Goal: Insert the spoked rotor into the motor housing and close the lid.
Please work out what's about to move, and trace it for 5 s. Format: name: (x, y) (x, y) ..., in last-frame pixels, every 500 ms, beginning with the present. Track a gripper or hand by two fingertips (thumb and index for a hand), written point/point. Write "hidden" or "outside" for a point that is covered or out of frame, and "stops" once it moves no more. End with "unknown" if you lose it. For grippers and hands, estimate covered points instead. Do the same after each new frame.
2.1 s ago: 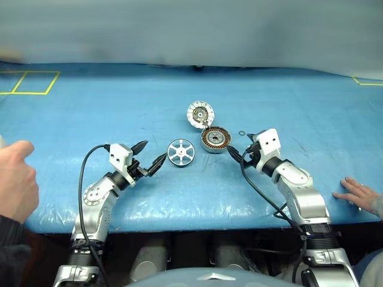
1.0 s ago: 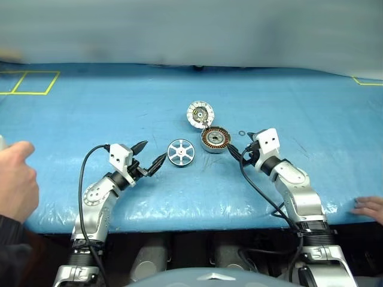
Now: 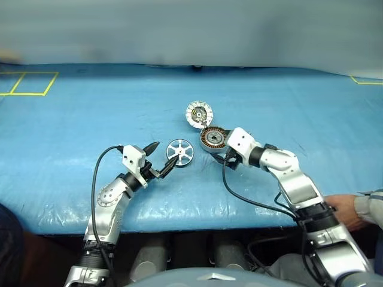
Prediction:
motor housing with copper coils: (215, 139) (215, 139) (215, 139) (215, 139) (215, 140) (214, 141) (210, 148) (206, 160) stops
round lid with circuit board: (200, 115) (200, 115) (200, 115) (200, 115) (200, 115) (199, 115) (197, 121) (196, 130) stops
left gripper: (160, 142)/(179, 155) (160, 144)/(179, 158) (159, 147)/(178, 160) (158, 149)/(177, 162) (158, 150)/(177, 163) (157, 151)/(176, 164) (156, 152)/(175, 165) (155, 153)/(174, 166) (152, 152)/(171, 166) stops
right gripper: (211, 154)/(223, 132) (206, 157)/(212, 127) (210, 156)/(214, 126) (215, 159)/(217, 129) (215, 159)/(217, 129) (212, 155)/(216, 130) (209, 163)/(213, 138) (201, 176)/(209, 151) (191, 178)/(206, 152) (229, 144)/(242, 136) (233, 140)/(240, 134)
human hand on the left: outside outside outside outside (3, 53)/(13, 83) (7, 48)/(23, 81) outside outside outside (8, 109)/(42, 135) (32, 116)/(57, 139)
lower right human hand: (320, 200)/(328, 218) outside outside outside outside outside outside (315, 201)/(323, 227) (315, 203)/(322, 230) stops

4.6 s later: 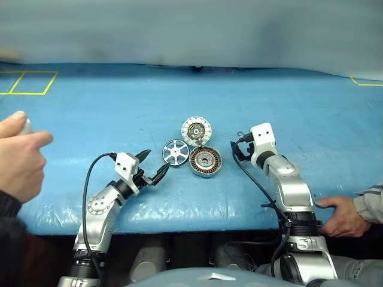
small dark ring washer: (241, 133) hidden hidden hidden (208, 146) (199, 157) stops
right gripper: (231, 142)/(241, 135) (233, 139)/(240, 134) (235, 136)/(239, 133) (225, 138)/(228, 135) (206, 146)/(210, 143) (197, 157)/(200, 153) stops
human hand on the left: (23, 113)/(51, 138) (35, 116)/(58, 139) (47, 120)/(65, 141) (39, 124)/(59, 144) outside outside outside outside outside outside outside

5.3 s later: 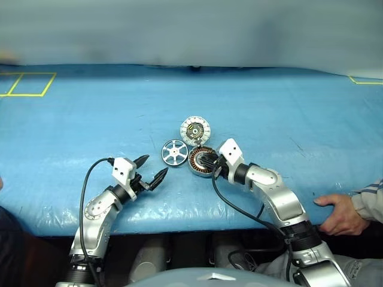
spoked rotor: (175, 153) (175, 153) (175, 153) (175, 153) (175, 153) (175, 153) (175, 153) (176, 152) (183, 139) (227, 150) (232, 150)
left gripper: (149, 155)/(168, 167) (149, 155)/(168, 167) (150, 156)/(169, 168) (150, 156)/(169, 169) (150, 157)/(169, 169) (149, 146)/(168, 159) (161, 141)/(176, 158) (163, 143)/(178, 161) (163, 143)/(178, 161) (164, 143)/(179, 161) (164, 148)/(178, 165)
right gripper: (199, 160)/(202, 155) (197, 162)/(205, 153) (197, 161)/(205, 152) (201, 157)/(203, 154) (201, 157)/(203, 154) (194, 152)/(197, 149) (194, 160)/(196, 157) (194, 161)/(196, 158) (194, 161)/(196, 158) (194, 160)/(196, 157) (203, 155)/(206, 152)
upper right human hand: outside outside outside outside outside outside (235, 93)/(238, 88) (176, 140)/(172, 133) (178, 124)/(175, 119) (233, 140)/(231, 136) (238, 149)/(223, 137)

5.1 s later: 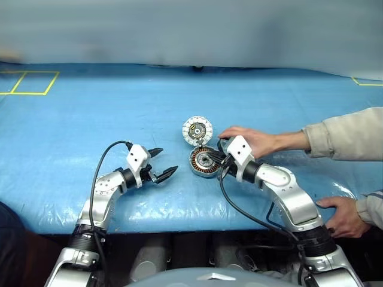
spoked rotor: (232, 149) (240, 150) stops
left gripper: (163, 149)/(178, 166) (166, 152)/(181, 169) (167, 153)/(182, 170) (167, 155)/(183, 171) (167, 155)/(183, 172) (167, 155)/(182, 172) stops
right gripper: (206, 154)/(208, 151) (220, 149)/(223, 146) (230, 149)/(235, 142) (240, 148)/(245, 140) (244, 148)/(250, 140) (242, 152)/(247, 144) (239, 155)/(245, 146) (242, 157)/(248, 147) (241, 156)/(247, 148) (241, 155)/(245, 148) (240, 154)/(244, 149)
human hand on the left: outside outside (1, 119)/(7, 119) (2, 106)/(14, 116) (3, 105)/(23, 122) (4, 118)/(29, 137) (3, 124)/(26, 140) (5, 135)/(35, 150) (4, 126)/(39, 145) (3, 117)/(42, 139) (1, 113)/(39, 138)
upper right human hand: (238, 152)/(219, 136) (299, 160)/(271, 129) outside outside outside outside outside outside outside outside outside

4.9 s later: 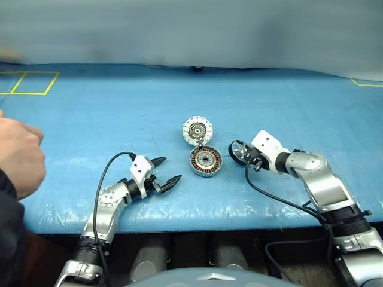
spoked rotor: (241, 152) (239, 152) (239, 151) (238, 152) (238, 152) (239, 152) (240, 151) (241, 150) (229, 148) (217, 152) (213, 154)
right gripper: (240, 154)/(244, 149) (238, 154)/(243, 149) (239, 154)/(243, 149) (242, 154)/(246, 148) (236, 152)/(242, 143) (235, 154)/(242, 145) (237, 154)/(243, 146) (238, 153)/(242, 147) (227, 151)/(233, 145) (216, 156)/(222, 147) (213, 159)/(217, 149)
human hand on the left: (1, 112)/(42, 138) (2, 119)/(30, 138) (2, 124)/(23, 139) outside (0, 114)/(4, 126) (3, 117)/(27, 133) (3, 119)/(32, 134) (1, 124)/(19, 133) outside outside outside

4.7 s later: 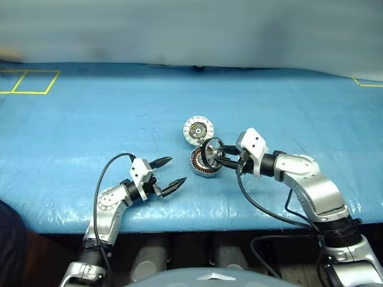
round lid with circuit board: (197, 131) (199, 131) (200, 130) (199, 131) (198, 131) (198, 131) (198, 131) (198, 131) (198, 131) (198, 131) (205, 132)
spoked rotor: (213, 153) (213, 155) (212, 156) (209, 158) stops
left gripper: (172, 157)/(186, 177) (172, 156)/(186, 176) (171, 156)/(185, 176) (171, 156)/(185, 175) (171, 156)/(185, 175) (170, 156)/(185, 176) (170, 156)/(185, 175) (166, 148)/(181, 163) (166, 135)/(175, 141) (177, 127)/(179, 129) (196, 125)/(198, 127)
right gripper: (214, 158)/(218, 148) (213, 160)/(217, 149) (212, 162)/(216, 150) (209, 160)/(212, 152) (206, 158)/(208, 153) (207, 157)/(209, 153) (210, 156)/(212, 152) (209, 153)/(211, 149) (208, 152)/(210, 149) (204, 161)/(206, 158) (209, 161)/(211, 158)
human hand on the left: outside outside outside outside (0, 145)/(6, 160) outside (1, 136)/(10, 157) outside outside outside outside

